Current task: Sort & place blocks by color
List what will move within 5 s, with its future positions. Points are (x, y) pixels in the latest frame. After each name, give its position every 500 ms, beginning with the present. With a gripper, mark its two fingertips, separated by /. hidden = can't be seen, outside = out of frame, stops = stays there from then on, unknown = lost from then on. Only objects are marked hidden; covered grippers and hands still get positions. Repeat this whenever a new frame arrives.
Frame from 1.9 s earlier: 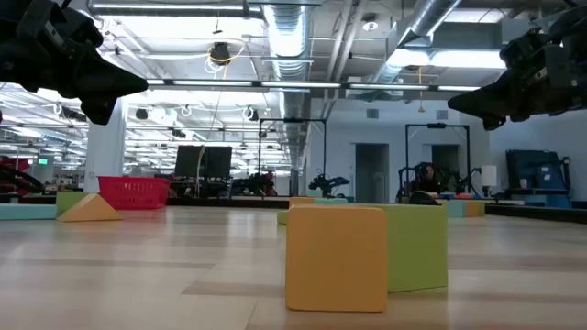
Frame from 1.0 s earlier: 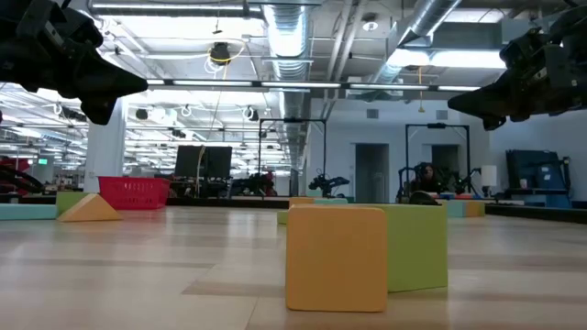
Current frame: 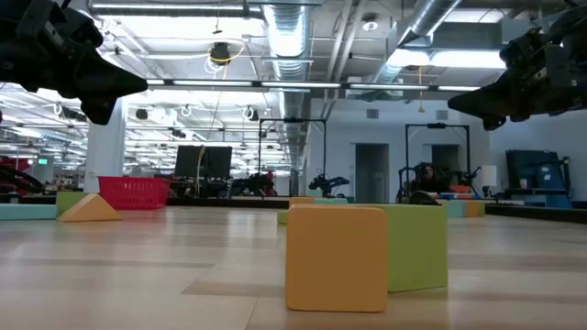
small green block: (72, 204) (72, 204) (72, 204) (72, 204) (72, 204) (72, 204) (72, 204) (84, 197) (143, 163) (154, 148) (142, 171)
flat teal block: (27, 212) (27, 212) (27, 212) (27, 212) (27, 212) (27, 212) (27, 212) (32, 212) (62, 213) (68, 213) (68, 213)
orange triangular block: (90, 209) (90, 209) (90, 209) (90, 209) (90, 209) (90, 209) (90, 209) (93, 209) (106, 209) stops
robot's left gripper: (146, 89)/(146, 89) (146, 89)/(146, 89) (152, 81)/(152, 81) (167, 74)/(167, 74) (181, 94)/(181, 94) (117, 149)/(98, 146) (89, 189)/(55, 187) (77, 206)/(52, 206) (135, 174)/(128, 173) (157, 142)/(163, 142) (137, 176)/(145, 177)
robot's right gripper: (451, 109)/(449, 111) (451, 109)/(449, 111) (450, 106)/(448, 109) (448, 73)/(446, 77) (437, 70)/(437, 76) (406, 60)/(406, 70) (365, 62)/(366, 81) (360, 68)/(360, 87) stops

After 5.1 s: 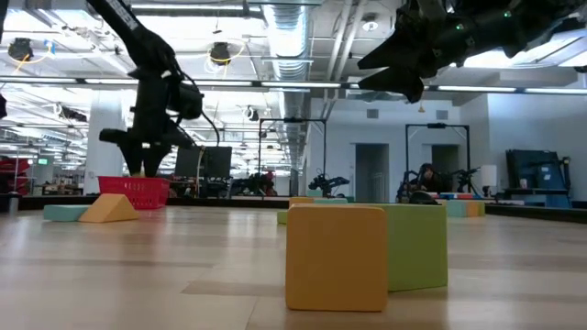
orange cube: (301, 207) (301, 207) (301, 207) (301, 207) (301, 207) (301, 207) (301, 207) (296, 150) (81, 38) hidden hidden
robot's left gripper: (138, 181)/(145, 182) (131, 183)/(153, 186) (192, 145)/(209, 136) (272, 149)/(256, 146) (317, 183)/(303, 187) (316, 200)/(303, 204) (308, 204)/(301, 205) (296, 145)/(293, 142) outside outside outside
robot's right gripper: (359, 66)/(360, 87) (359, 66)/(360, 87) (355, 57)/(357, 79) (355, 61)/(358, 83) (365, 62)/(365, 86) (365, 67)/(366, 91) (365, 66)/(366, 91) (365, 67)/(366, 91) (360, 84)/(364, 100) (360, 93)/(366, 107) (360, 93)/(366, 107)

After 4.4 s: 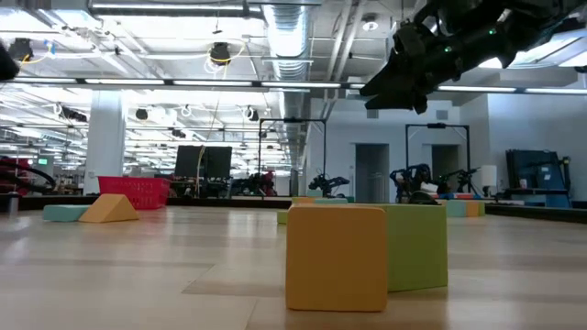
flat teal block: (68, 213) (68, 213) (68, 213) (68, 213) (68, 213) (97, 194) (171, 147) (244, 100) (288, 72) hidden hidden
orange triangular block: (109, 209) (109, 209) (109, 209) (109, 209) (103, 210) (104, 210) (113, 211) (123, 212) (128, 213) stops
robot's left gripper: outside outside outside (69, 178)/(104, 173) (81, 213)/(115, 213) (74, 218)/(98, 220) (172, 182)/(182, 178) (294, 90)/(299, 79) (300, 65)/(302, 52) (408, 38)/(414, 18) outside
robot's right gripper: (360, 93)/(366, 107) (360, 93)/(366, 107) (360, 93)/(366, 107) (360, 88)/(364, 104) (361, 88)/(365, 105) (362, 91)/(366, 107) (366, 76)/(369, 97) (390, 44)/(392, 73) (398, 53)/(401, 84) (430, 47)/(430, 80) (455, 47)/(450, 78)

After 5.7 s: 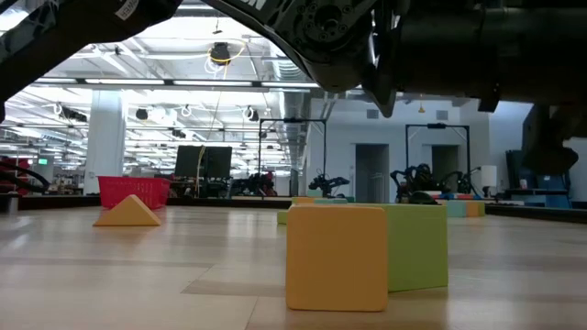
orange rectangular block: (468, 209) (468, 209) (468, 209) (466, 208) (458, 203) (450, 198) (426, 173) (340, 77) (285, 38) (273, 55) (268, 51)
robot's left gripper: outside outside (307, 73)/(307, 62) (273, 61)/(272, 44) (271, 77)/(275, 60) (268, 80)/(275, 64) (264, 73)/(271, 54) (244, 54)/(246, 28) (260, 44)/(259, 14) (262, 62)/(264, 34) (262, 67)/(264, 37)
robot's right gripper: (469, 28)/(460, 61) (473, 33)/(464, 65) (432, 118)/(447, 131) (426, 169)/(448, 170) (446, 202)/(463, 198) (447, 210)/(460, 208) (416, 175)/(422, 177) (328, 56)/(329, 68) (278, 21)/(277, 36) (270, 37)/(270, 52) (267, 28)/(267, 43)

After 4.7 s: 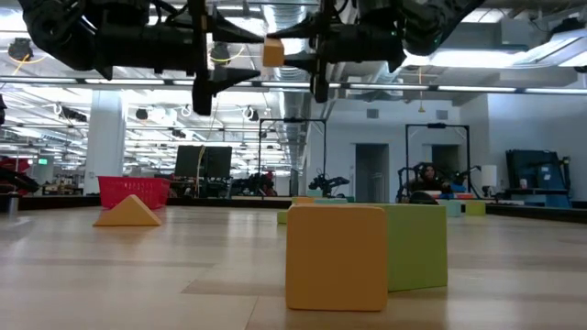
orange rectangular block: (273, 52) (264, 49) (262, 46) (257, 35) (156, 31) hidden hidden hidden hidden hidden hidden
robot's left gripper: (261, 75)/(264, 47) (263, 65)/(264, 35) (263, 56)/(263, 37) (262, 44)/(260, 29) (174, 49)/(171, 33) outside outside outside (205, 116)/(202, 92) (305, 158)/(318, 140) (326, 179)/(348, 165)
robot's right gripper: (270, 31)/(269, 47) (263, 30)/(264, 45) (261, 27)/(262, 42) (262, 12)/(262, 46) outside/(276, 43) (281, 7)/(279, 51) (286, 7)/(281, 52) (288, 7)/(282, 52) (335, 57)/(338, 96) (435, 109)/(446, 126) (453, 103)/(454, 118)

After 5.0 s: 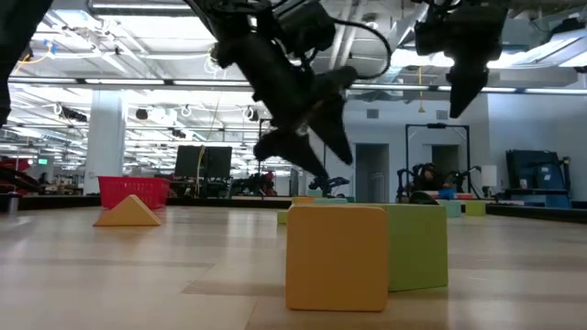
teal block: (331, 210) (331, 210) hidden hidden hidden (346, 147) (435, 98) (507, 59) hidden hidden hidden
flat green block: (294, 217) (294, 217) (289, 217) (284, 217) (284, 217) (279, 218) stops
robot's left gripper: (326, 179)/(348, 165) (322, 191)/(344, 186) (322, 217)/(347, 216) (324, 222)/(349, 227) (332, 223)/(349, 229) (352, 159)/(359, 156) (429, 118)/(435, 109) (562, 58)/(585, 39) outside outside (585, 137)/outside
robot's right gripper: (453, 103)/(454, 118) (466, 110)/(457, 124) (450, 96)/(451, 116) (439, 88)/(441, 111) (433, 82)/(435, 106) (434, 63)/(438, 92) (491, 2)/(503, 51) outside/(546, 25) outside/(571, 6) outside/(560, 14) outside/(558, 18)

